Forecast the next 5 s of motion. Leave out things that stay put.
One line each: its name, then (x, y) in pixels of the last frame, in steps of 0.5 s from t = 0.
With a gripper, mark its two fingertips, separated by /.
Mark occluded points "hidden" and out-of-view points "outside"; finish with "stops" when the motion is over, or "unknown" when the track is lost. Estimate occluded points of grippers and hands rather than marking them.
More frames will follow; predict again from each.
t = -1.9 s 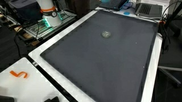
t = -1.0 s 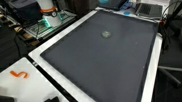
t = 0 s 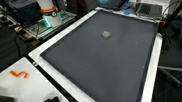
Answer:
blue measuring scoop: (102, 1) (104, 1) (109, 2) (118, 5) (126, 7) (131, 10) (133, 10) (135, 11) (136, 13) (138, 15) (141, 17)
gripper: outside outside outside (106, 2)/(109, 3) (114, 5)/(115, 6) (119, 7)/(119, 8) (121, 9)/(121, 9) (121, 9)/(121, 9) (123, 11)/(122, 11) (124, 13)/(124, 12) (127, 16)/(128, 14)

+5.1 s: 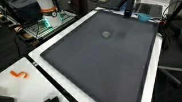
blue measuring scoop: (142, 17) (140, 19) (136, 20) (133, 18) (129, 16) (126, 15) (122, 15) (120, 14) (120, 12) (121, 11) (121, 10)
gripper: (127, 17)/(128, 15) (124, 19)/(126, 16) (118, 20)/(121, 16) (115, 19)/(118, 14) (112, 19)/(115, 15) (108, 20)/(111, 15) (105, 20)/(108, 15) (104, 20)/(107, 15) (104, 19)/(107, 14) (106, 17)/(108, 13) (106, 16)/(108, 12)

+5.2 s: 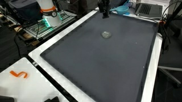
blue measuring scoop: (121, 10) (120, 10) (120, 9) (122, 9) (126, 11) (129, 12) (131, 9) (132, 5) hidden hidden hidden
gripper: (106, 16)/(108, 12) (106, 14)/(108, 11) (107, 12)/(108, 9) (108, 11)/(110, 9) (111, 11)/(112, 10) (115, 13)/(115, 11) (118, 12)/(119, 10) (119, 7)/(119, 5) outside outside outside

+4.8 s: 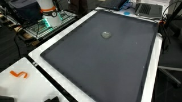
blue measuring scoop: hidden hidden (106, 12) (104, 24) (105, 29) (106, 31) stops
gripper: outside outside (97, 12)/(94, 9) (95, 27)/(92, 23) (97, 33)/(94, 29) (97, 35)/(94, 31) (95, 36)/(92, 32) stops

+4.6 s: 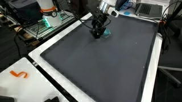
blue measuring scoop: (105, 32) (105, 32) (105, 32) (106, 32) (106, 30) (110, 23) (114, 12) (117, 6) (120, 6) (122, 9) (124, 11)
gripper: (96, 36)/(93, 33) (96, 37)/(93, 33) (96, 37)/(93, 33) (96, 37)/(93, 33) (97, 35)/(94, 31) (100, 28)/(97, 25) (105, 15)/(101, 13) (109, 5)/(106, 4) (111, 4)/(108, 4) (113, 7)/(110, 8) (115, 10)/(112, 10)

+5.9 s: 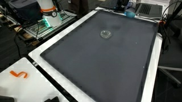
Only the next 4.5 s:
blue measuring scoop: (129, 14) (134, 15) (138, 18) (139, 25) (135, 31) (124, 31) (118, 31) (112, 30) (108, 29) (105, 28)
gripper: (120, 12)/(117, 12) (123, 13)/(121, 12) (123, 18)/(124, 14) (125, 25)/(128, 20) (117, 30)/(122, 23) (109, 32)/(112, 25) (104, 33)/(107, 25) (100, 32)/(102, 25) (97, 31)/(99, 24) (94, 30)/(96, 23)

